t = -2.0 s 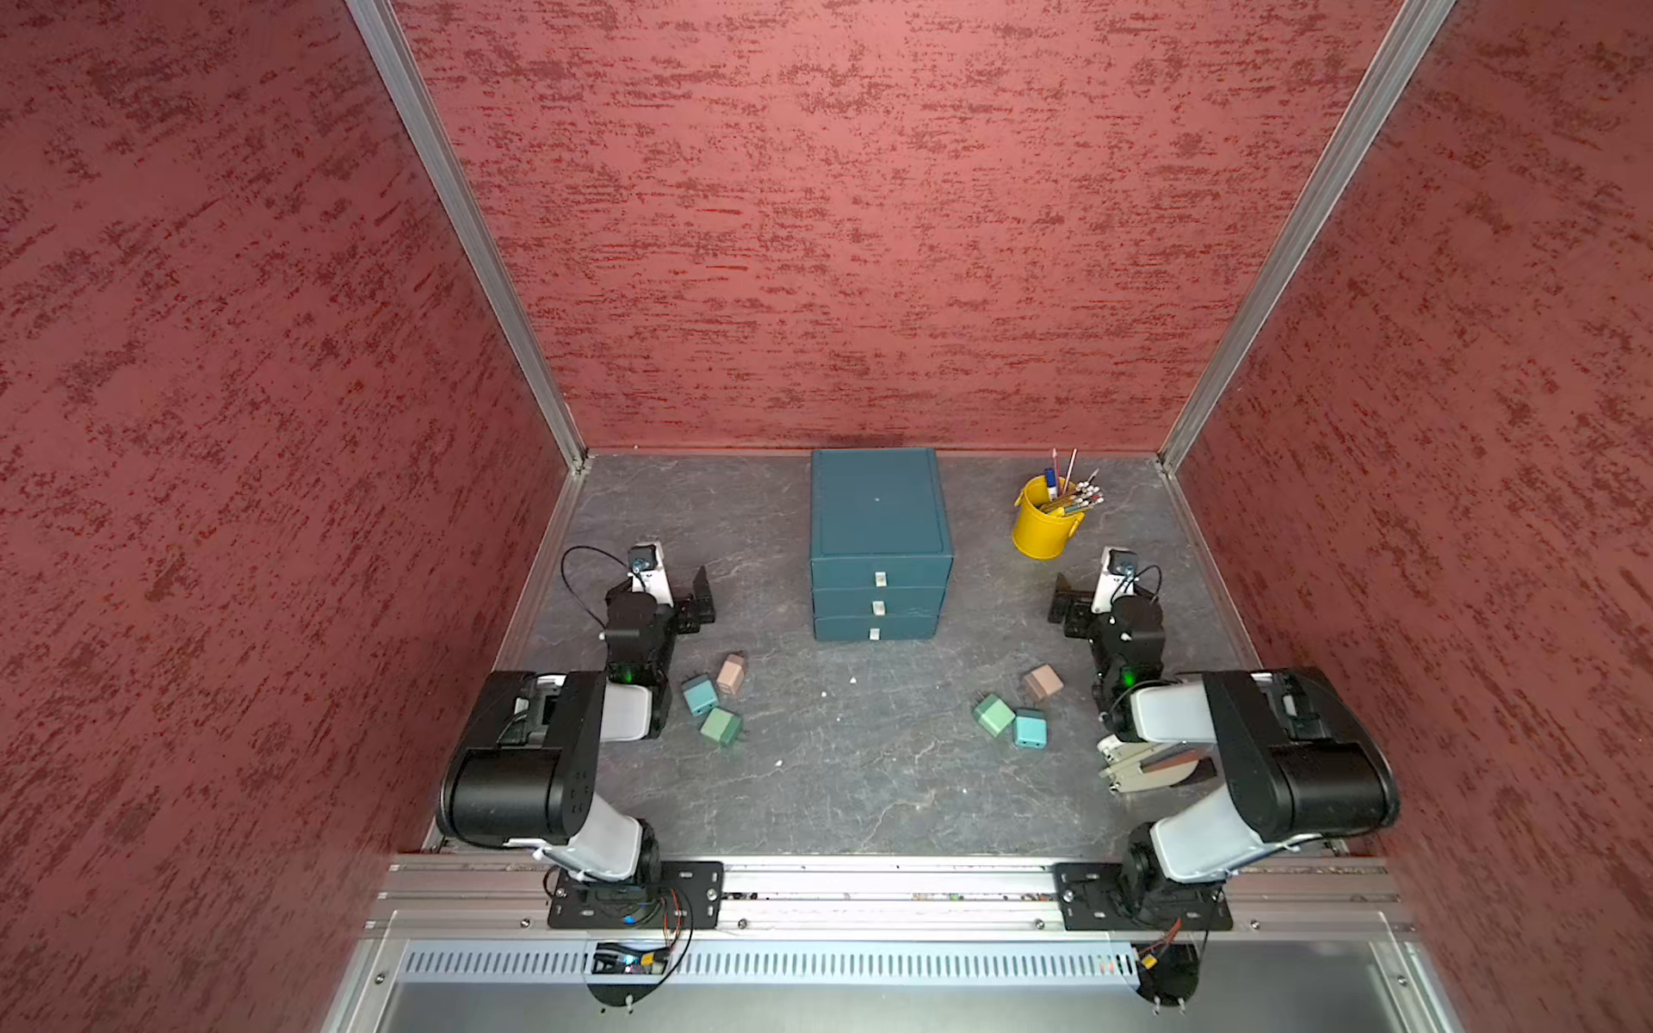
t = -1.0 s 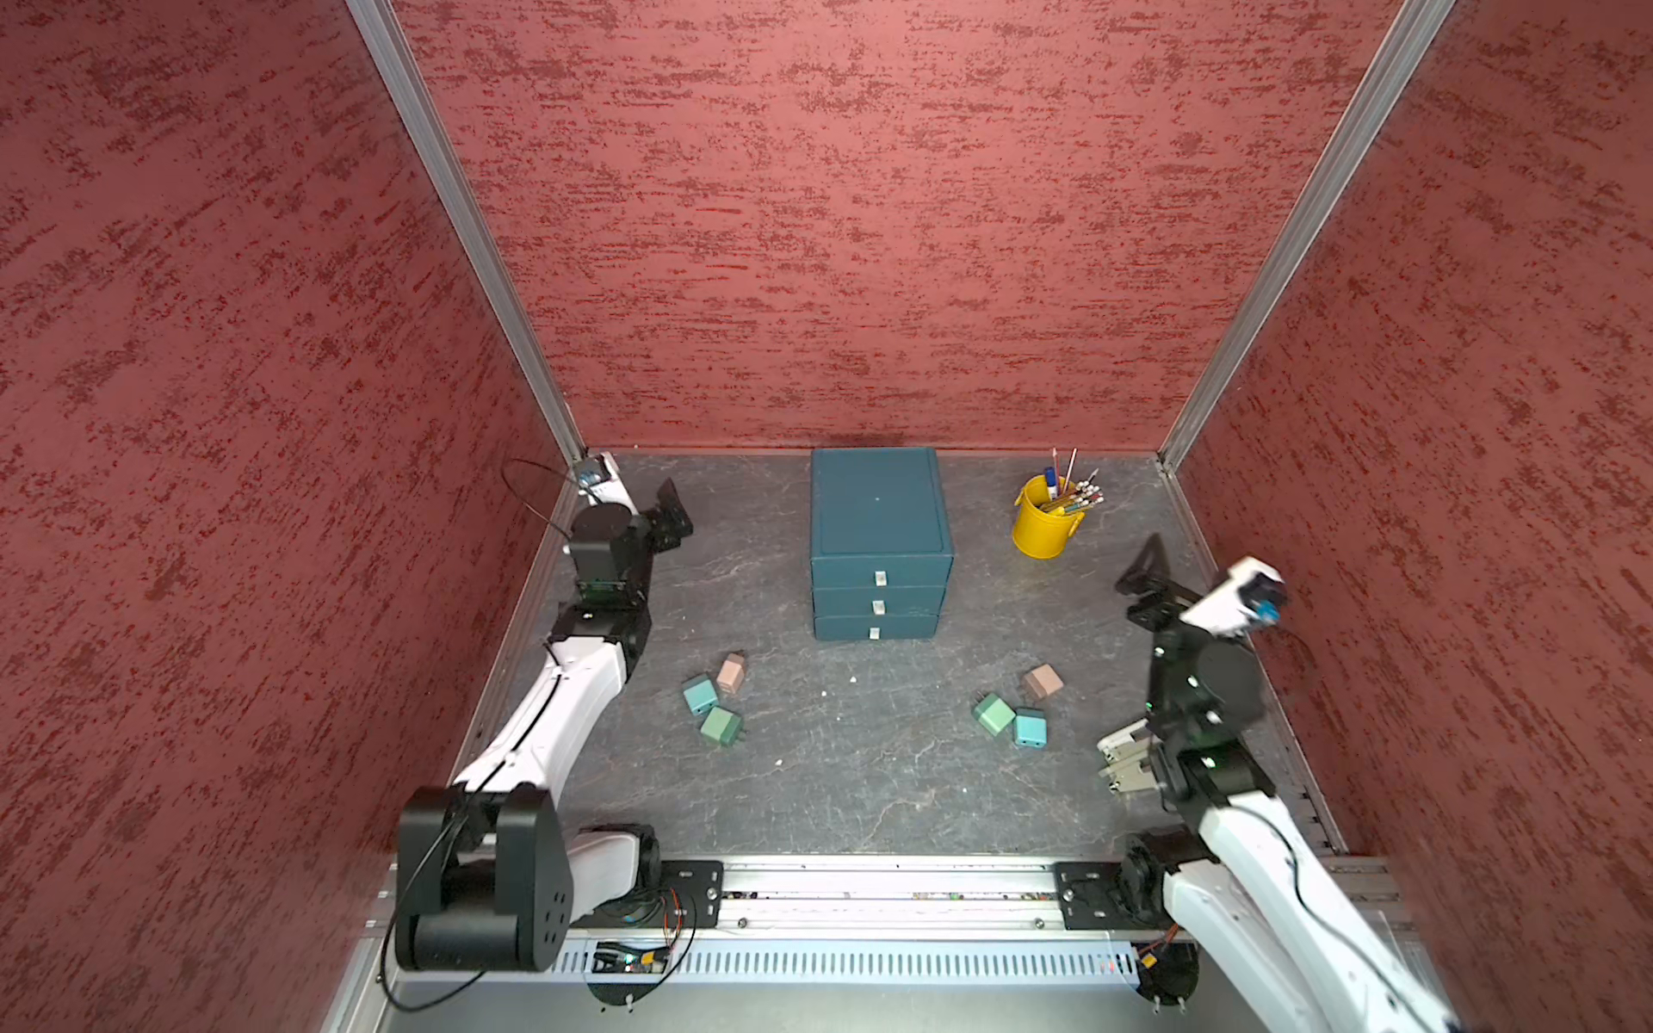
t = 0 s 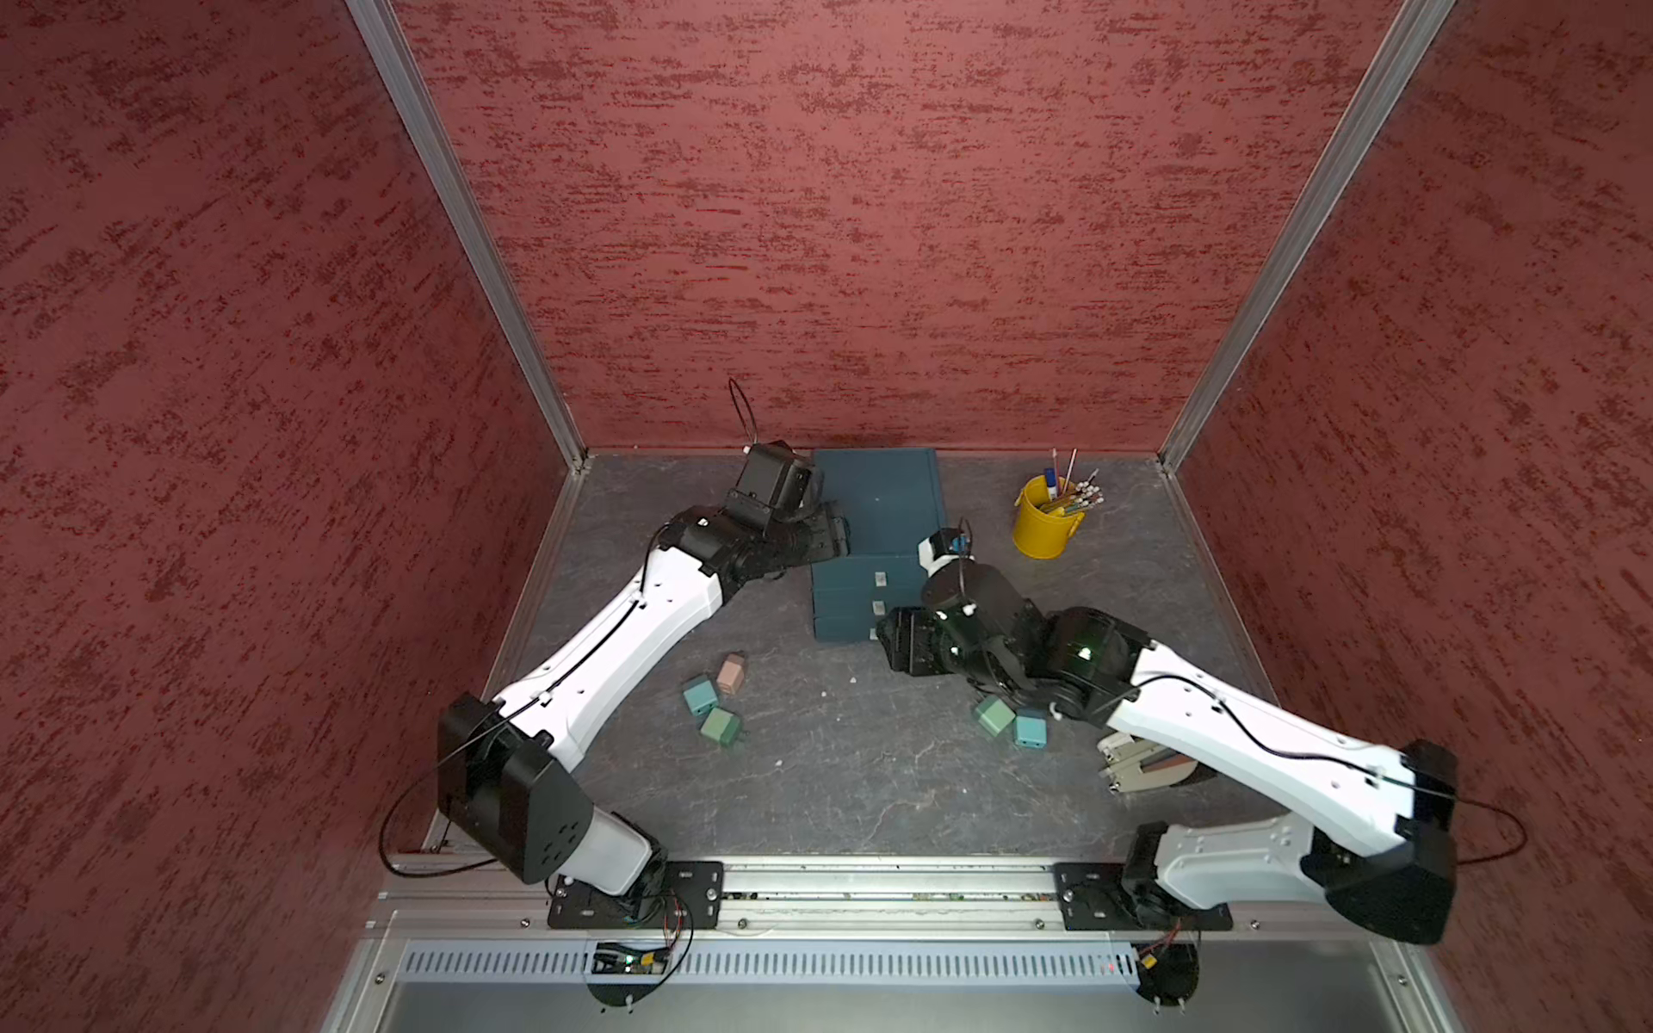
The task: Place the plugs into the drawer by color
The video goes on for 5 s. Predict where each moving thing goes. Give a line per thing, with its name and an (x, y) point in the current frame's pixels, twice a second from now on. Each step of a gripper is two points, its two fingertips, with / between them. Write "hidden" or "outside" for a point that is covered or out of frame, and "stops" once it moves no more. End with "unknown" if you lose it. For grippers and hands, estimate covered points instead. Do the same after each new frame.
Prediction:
teal top drawer: (878, 527) (878, 527) (878, 527) (878, 527) (880, 546) (886, 594) stops
robot's left gripper: (797, 540)/(847, 529) (793, 549)/(828, 540) (798, 546)/(828, 538) (801, 544)/(830, 536) (805, 540)/(833, 533) (801, 537)/(828, 529) (799, 537)/(829, 528) (787, 527)/(823, 517) (763, 586)/(800, 578) (751, 609)/(789, 600) (750, 611)/(794, 600)
robot's right gripper: (881, 626)/(924, 624) (863, 594)/(890, 597) (875, 575)/(896, 579) (878, 574)/(888, 575) (885, 589)/(885, 589) (896, 657)/(896, 657) (893, 658)/(940, 653) (1026, 592)/(1082, 604) (1052, 661)/(1097, 683) (1028, 668)/(1069, 692) (1031, 676)/(1059, 693)

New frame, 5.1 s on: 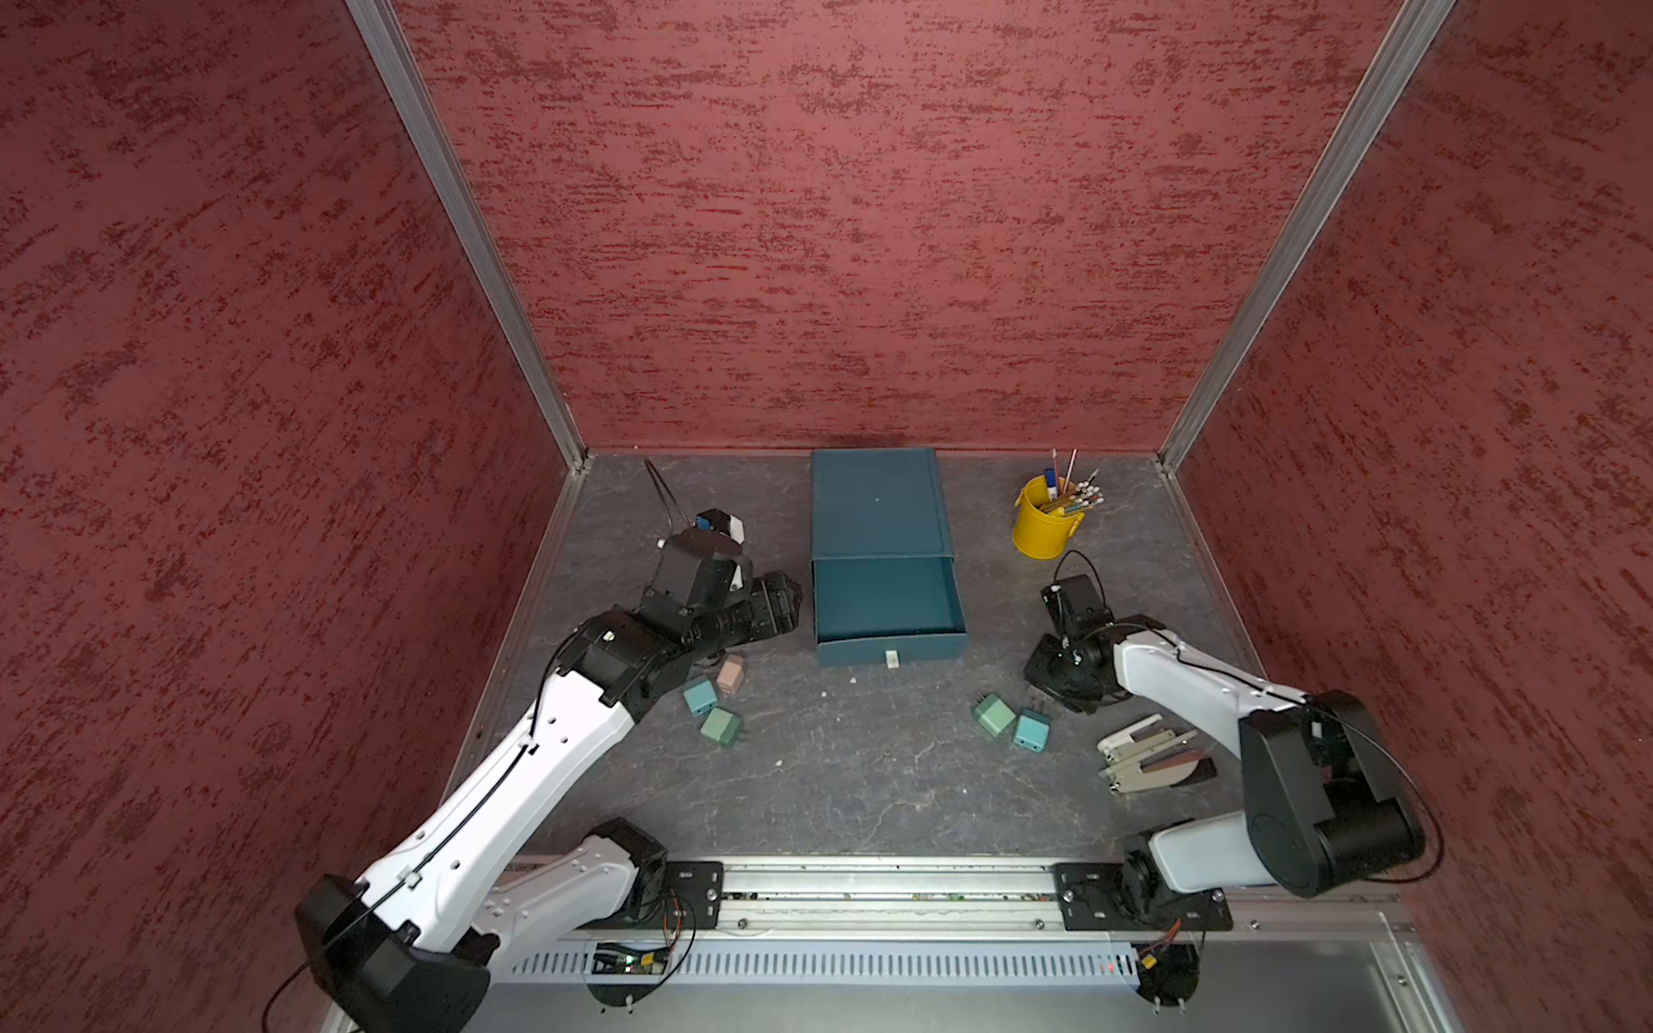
pink plug: (731, 671) (731, 671) (731, 671) (731, 671) (731, 671) hidden hidden hidden hidden hidden (870, 540)
robot's left gripper: (753, 604)/(800, 593) (771, 551)/(822, 539) (783, 542)/(828, 529) (782, 541)/(824, 528) (721, 561)/(769, 545) (704, 679)/(756, 659) (716, 669)/(759, 651) (727, 676)/(754, 667) (728, 676)/(746, 670) (726, 557)/(745, 551) (858, 553)/(878, 554)
robot's right gripper: (1033, 676)/(1056, 691) (1056, 625)/(1083, 638) (922, 570)/(951, 568) (904, 594)/(943, 589) (953, 569)/(1006, 568) (1036, 609)/(1085, 627) (1031, 638)/(1069, 657) stops

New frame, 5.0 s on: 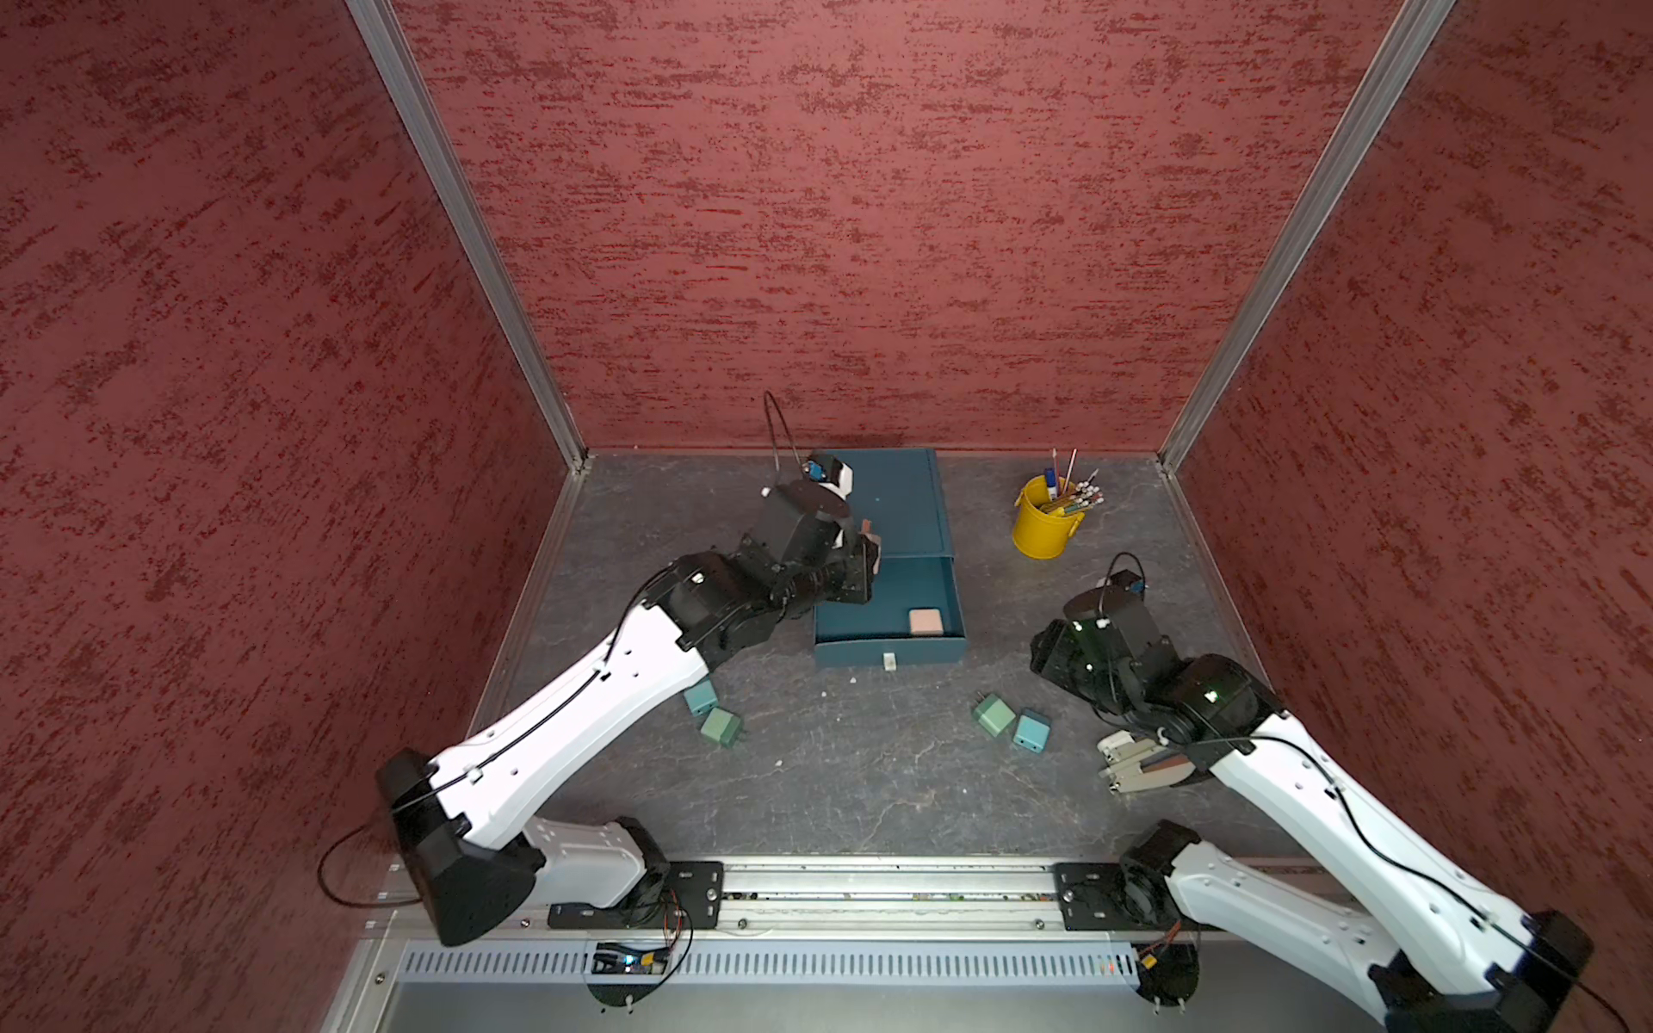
pink plug: (870, 540) hidden hidden hidden hidden (873, 609) stops
robot's left gripper: (853, 548)/(873, 549) (868, 575)/(887, 579) (864, 585)/(883, 590) (848, 585)/(888, 595) (821, 528)/(876, 538) (768, 502)/(817, 497) (764, 511)/(813, 503) (768, 521)/(814, 513) (781, 524)/(827, 515) (795, 525)/(838, 512) (792, 535)/(833, 524)
robot's right gripper: (1034, 641)/(1070, 659) (1039, 643)/(1075, 660) (1029, 637)/(1060, 650) (1003, 639)/(1032, 644) (948, 659)/(981, 651) (915, 669)/(953, 654) (927, 652)/(976, 639) (923, 664)/(969, 645) (914, 673)/(956, 650) (913, 703)/(951, 677) (900, 701)/(941, 677)

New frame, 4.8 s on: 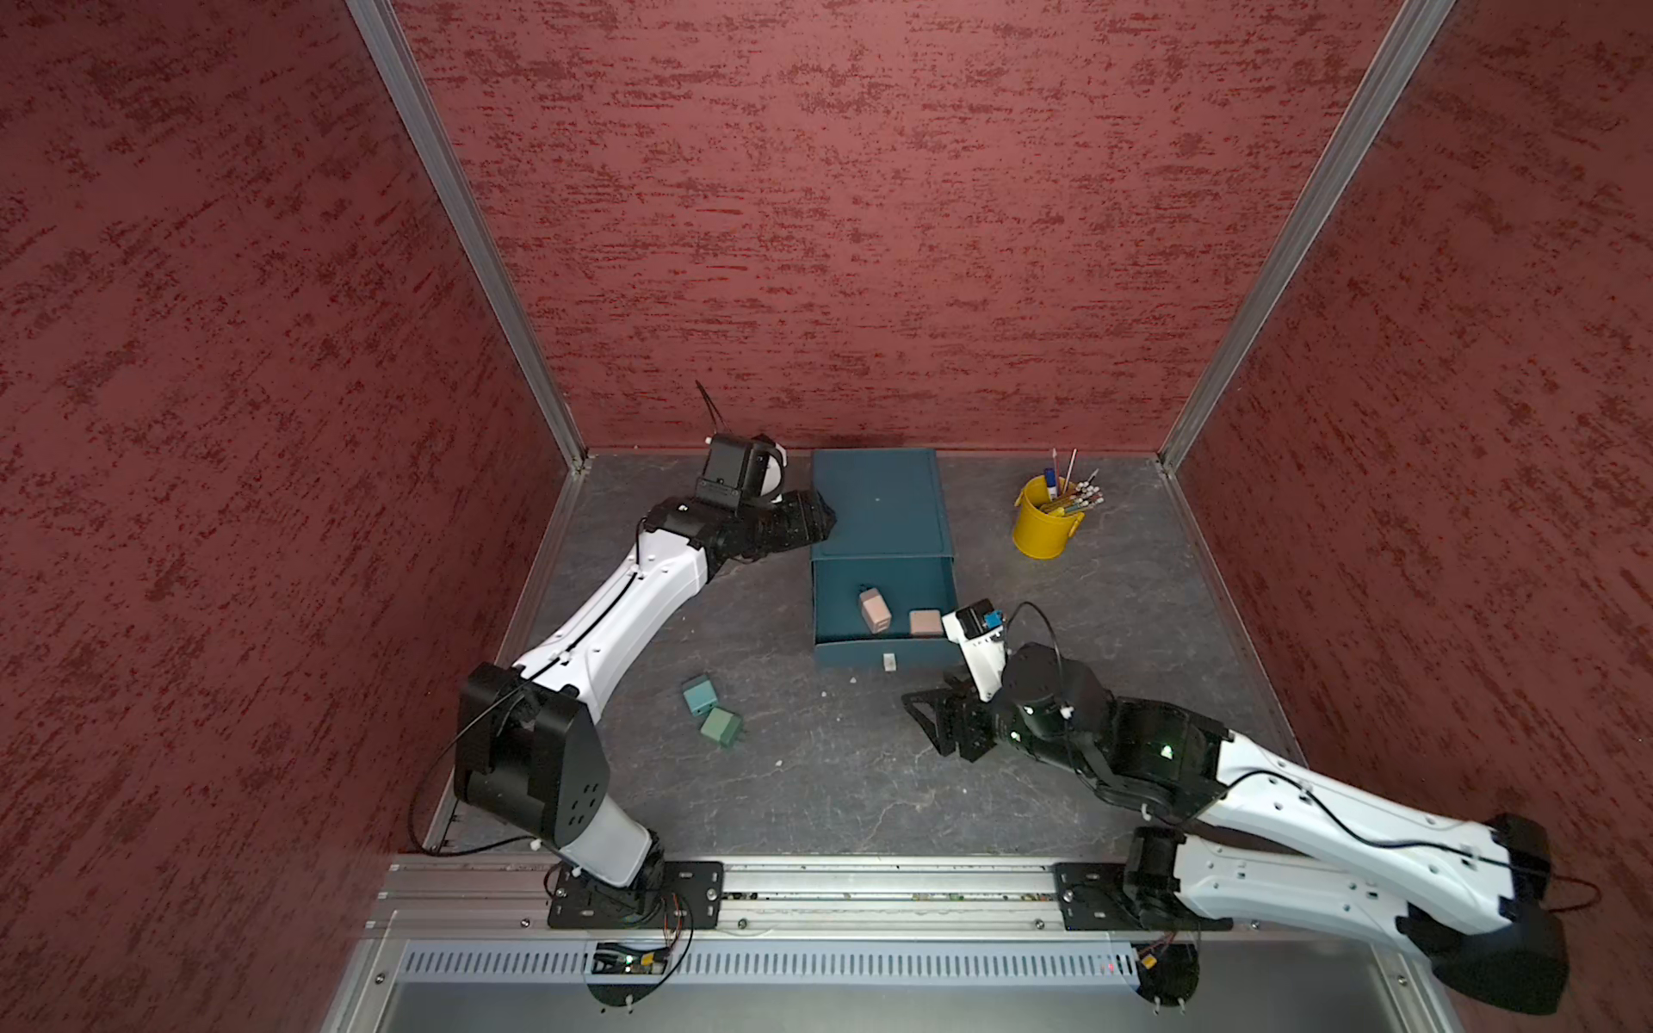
teal top drawer: (886, 599) (886, 599) (886, 599) (883, 589) (882, 561) (879, 536) stops
pink plug: (873, 609) (873, 609) (873, 609) (870, 599) (870, 577) (870, 563) hidden hidden hidden hidden hidden
robot's right gripper: (903, 703)/(942, 678) (891, 694)/(934, 672) (862, 683)/(904, 662) (846, 671)/(890, 650) (841, 630)/(886, 612) (837, 592)/(880, 578) (831, 580)/(871, 568) (928, 624)/(957, 624) (894, 641)/(909, 647) (872, 616)/(882, 622) (877, 602)/(884, 608)

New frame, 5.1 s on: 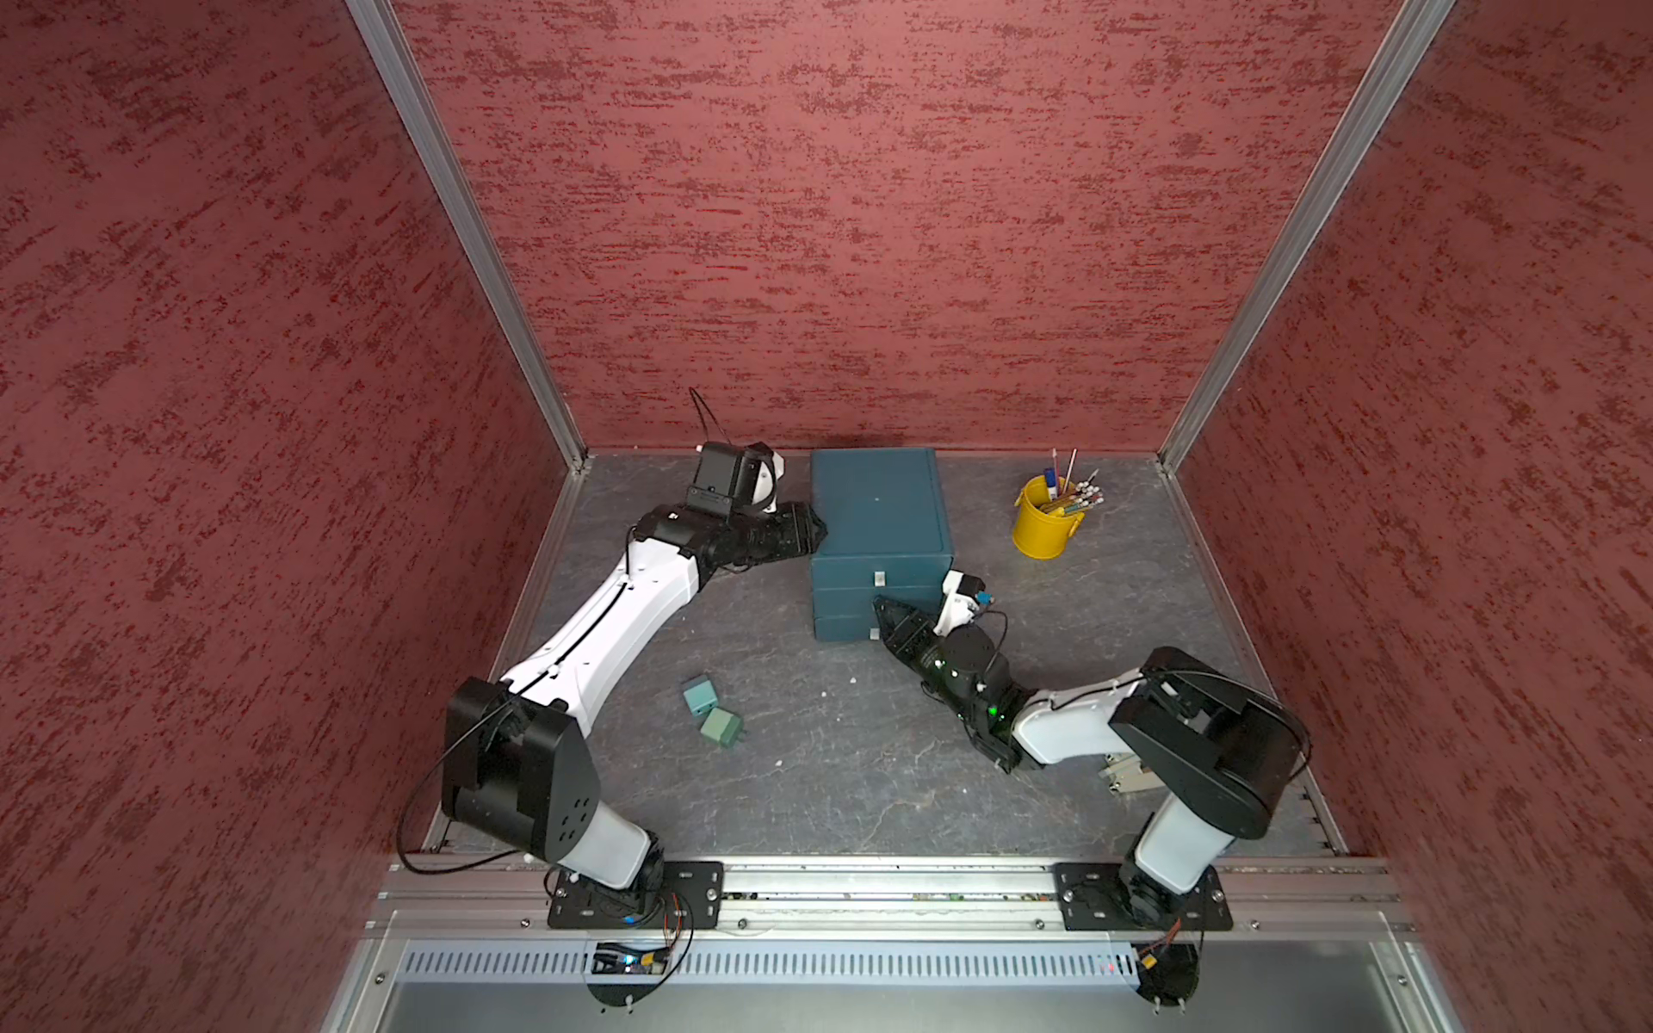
teal middle drawer: (878, 555) (878, 555) (878, 586) (881, 623) stops
robot's left gripper: (789, 538)/(824, 531) (789, 538)/(824, 531) (789, 537)/(824, 530) (789, 537)/(824, 530) (789, 537)/(824, 530) (788, 504)/(827, 496) (701, 532)/(759, 519) (680, 665)/(727, 639) (684, 703)/(723, 676) stops
robot's right gripper: (877, 600)/(884, 605) (880, 606)/(880, 606) (882, 644)/(882, 644) (887, 683)/(888, 683) (879, 679)/(913, 682) (968, 659)/(1043, 666) (1031, 632)/(1099, 662) (1049, 666)/(1115, 693) (1057, 666)/(1109, 690) stops

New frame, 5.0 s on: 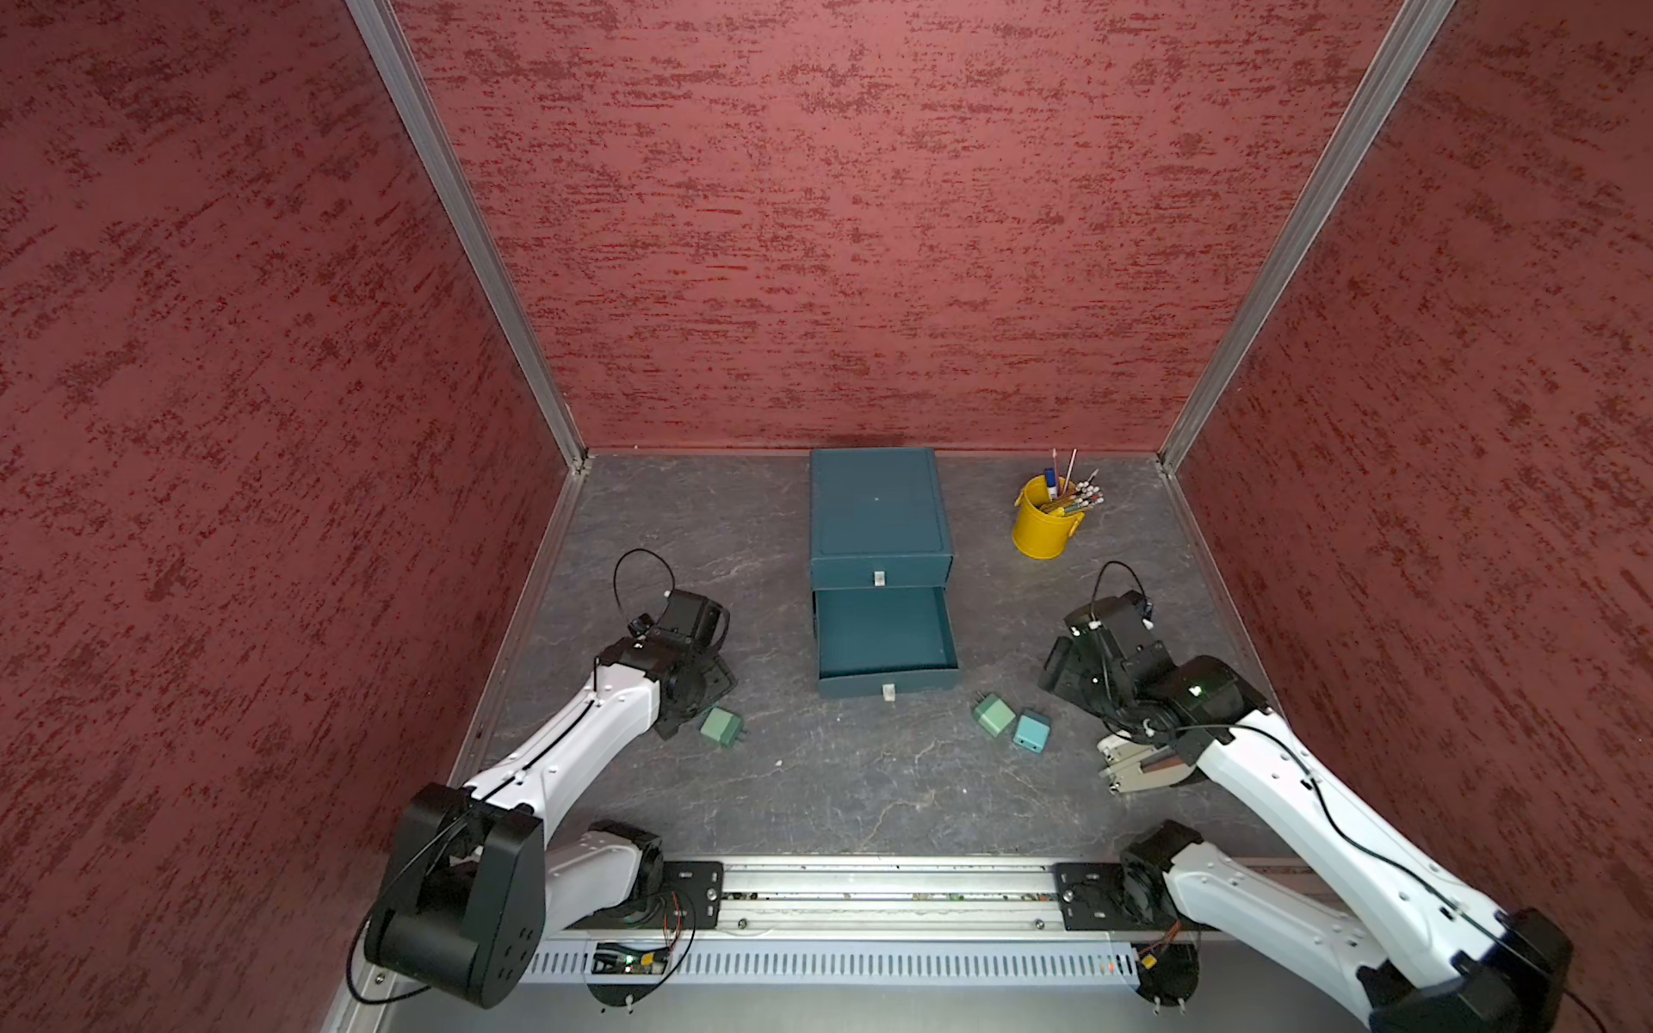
robot's left gripper: (679, 712)/(718, 682) (676, 714)/(716, 687) (683, 707)/(712, 688) (683, 703)/(707, 687) (672, 610)/(699, 594) (857, 598)/(889, 602) (847, 626)/(877, 632) (839, 634)/(876, 642) (808, 570)/(874, 581) (753, 514)/(811, 506) (781, 529)/(827, 519)
robot's right gripper: (1048, 664)/(1100, 688) (1043, 663)/(1095, 687) (1045, 662)/(1096, 687) (1039, 664)/(1090, 688) (1047, 668)/(1098, 692) (1049, 677)/(1100, 702) (1056, 681)/(1107, 706) (1055, 683)/(1107, 707) (1047, 690)/(1101, 714) (1027, 712)/(1080, 734) (1023, 692)/(1075, 715)

